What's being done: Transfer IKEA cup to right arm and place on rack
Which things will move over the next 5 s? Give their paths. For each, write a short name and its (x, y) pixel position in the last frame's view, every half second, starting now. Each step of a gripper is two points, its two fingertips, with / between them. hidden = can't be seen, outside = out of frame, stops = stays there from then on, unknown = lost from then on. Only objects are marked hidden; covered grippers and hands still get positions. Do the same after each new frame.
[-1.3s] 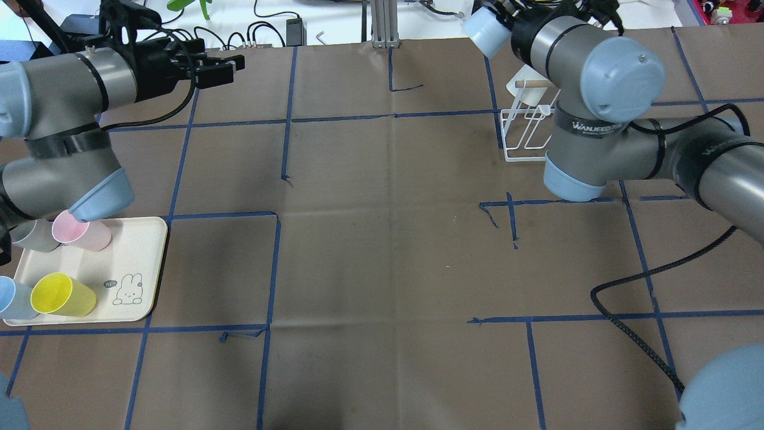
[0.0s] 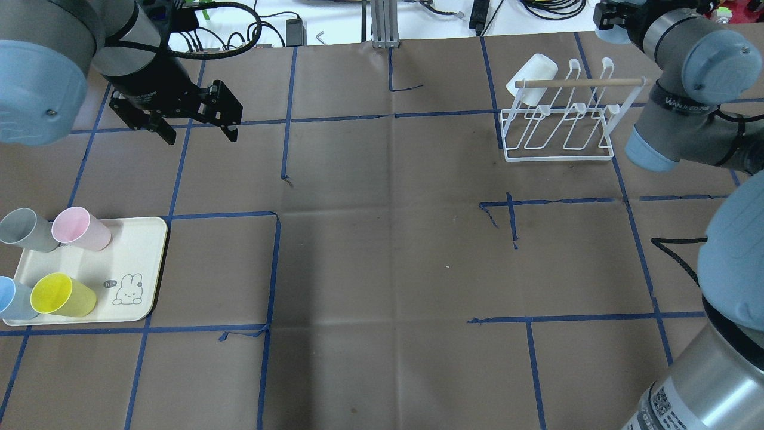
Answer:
light blue cup: (615, 24) (619, 32) (617, 41) (607, 59) (599, 73) (596, 81) (596, 81) (596, 81) (596, 81) (596, 81) hidden
robot's right gripper: (605, 2)/outside (606, 22)/(641, 20) (602, 35)/(636, 33) (599, 39)/(634, 37) (595, 39)/(642, 38) (601, 26)/(650, 25) (594, 27)/(643, 26) (581, 35)/(632, 39) (570, 63)/(625, 72) (537, 103)/(600, 109) (507, 131)/(572, 133)

